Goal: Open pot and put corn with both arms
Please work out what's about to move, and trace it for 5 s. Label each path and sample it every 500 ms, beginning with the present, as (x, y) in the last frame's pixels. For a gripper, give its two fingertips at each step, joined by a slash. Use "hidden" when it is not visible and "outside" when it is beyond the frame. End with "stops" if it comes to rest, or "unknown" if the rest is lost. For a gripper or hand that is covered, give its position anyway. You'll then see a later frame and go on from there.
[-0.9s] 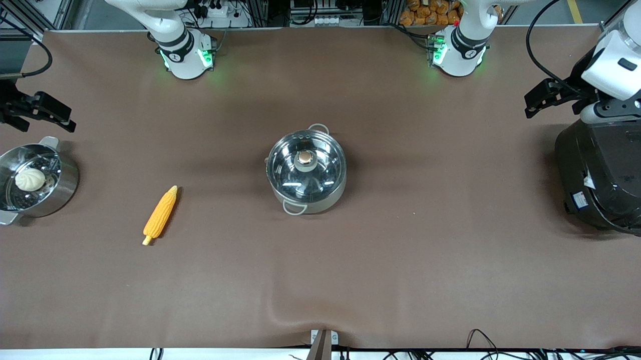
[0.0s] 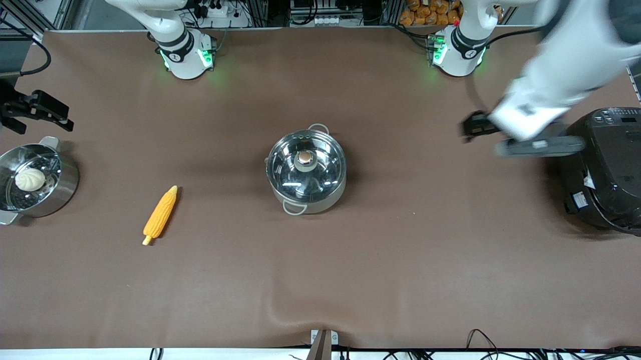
yellow corn cob: (160, 214) (160, 214) (160, 214) (160, 214) (160, 214) (160, 214) (160, 214) (160, 214) (160, 214) (155, 213) (169, 199)
glass lid with knob: (306, 164) (306, 164) (306, 164) (306, 164) (306, 164) (306, 164) (306, 164) (306, 164) (306, 164) (318, 165) (388, 172)
robot's left gripper: (466, 140)/(506, 138) (322, 155)/(355, 148) (299, 170)/(328, 164) (292, 167)/(321, 162) (292, 166)/(318, 161) (295, 167)/(317, 163) (294, 166)/(315, 162) (295, 166)/(313, 162) (297, 166)/(312, 162) (302, 164)/(318, 160) (391, 172)/(410, 168)
robot's right gripper: (27, 130)/(71, 128) (43, 147)/(84, 143) (55, 160)/(93, 160) (76, 176)/(110, 179) (85, 199)/(115, 204) (123, 203)/(147, 212) (143, 204)/(165, 215) (150, 208)/(171, 218) (158, 211)/(168, 216) (152, 211)/(162, 214) (162, 198)/(174, 197)

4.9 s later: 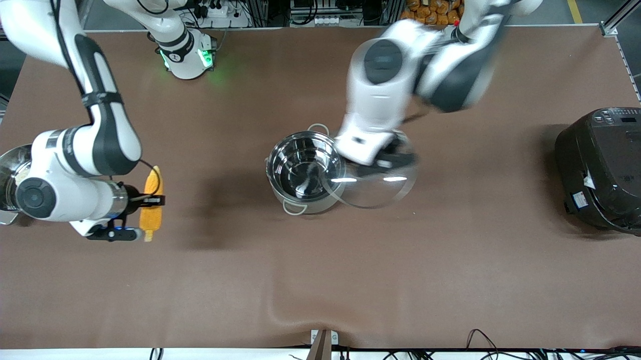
yellow corn cob: (151, 203) (229, 184) (277, 176) (298, 175) (304, 173) stops
glass lid with knob: (369, 168) (450, 186) (477, 202) (460, 203) stops
robot's left gripper: (360, 166)/(378, 161) (466, 189)/(485, 188) (474, 205)/(490, 204) (456, 205)/(470, 204) (452, 205)/(469, 204) (459, 207)/(488, 205) (513, 195)/(551, 190) (537, 170)/(578, 164) (544, 155)/(586, 149) (543, 146)/(584, 141) (542, 146)/(583, 141)
robot's right gripper: (151, 200)/(162, 200) (228, 180)/(241, 179) (271, 172)/(283, 171) (289, 170)/(300, 169) (295, 165)/(306, 164) (295, 166)/(311, 164) (285, 169)/(313, 168) (225, 191)/(256, 191) (131, 191)/(166, 188) (67, 147)/(108, 143) (30, 131)/(74, 126)

